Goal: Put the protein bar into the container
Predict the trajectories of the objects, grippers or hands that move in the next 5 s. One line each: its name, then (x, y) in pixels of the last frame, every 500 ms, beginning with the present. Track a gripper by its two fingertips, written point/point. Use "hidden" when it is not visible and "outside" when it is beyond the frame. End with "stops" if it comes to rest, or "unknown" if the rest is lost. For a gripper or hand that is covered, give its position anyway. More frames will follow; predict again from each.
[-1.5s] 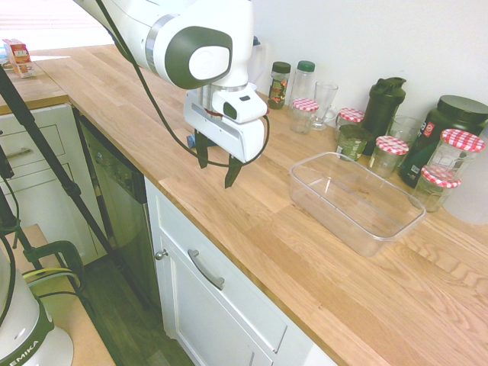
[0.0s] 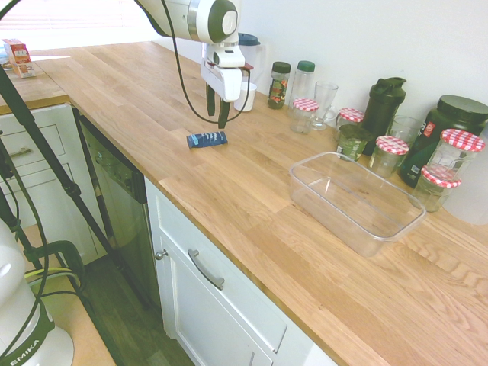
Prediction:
blue protein bar: (207, 140) (206, 140) (206, 140) (206, 140) (205, 140) (205, 138) (233, 125) (268, 109) (295, 138) (319, 168) (318, 178)
gripper: (222, 126)/(213, 114) (225, 138)/(216, 125) (223, 142)/(214, 130) (222, 143)/(212, 131) (220, 142)/(213, 132) (218, 140)/(213, 134) (223, 111)/(220, 108) (276, 106)/(273, 101) (328, 150)/(325, 142) (336, 175)/(333, 167) (334, 187)/(332, 179)

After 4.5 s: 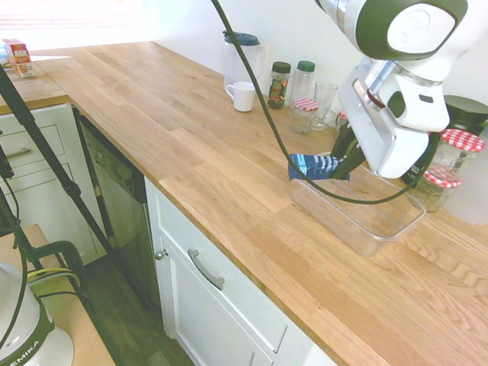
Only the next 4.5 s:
blue protein bar: (319, 167) (318, 177) (317, 186) (321, 188) (334, 186) (342, 185) (343, 191) (345, 197) (346, 203) (346, 203)
gripper: (336, 173)/(333, 166) (335, 186)/(332, 178) (333, 195)/(330, 187) (335, 197)/(333, 189) (348, 194)/(345, 187) (357, 193)/(354, 186) (359, 197)/(356, 190) (359, 197)/(356, 190) (360, 196)/(358, 189) (379, 184)/(370, 165)

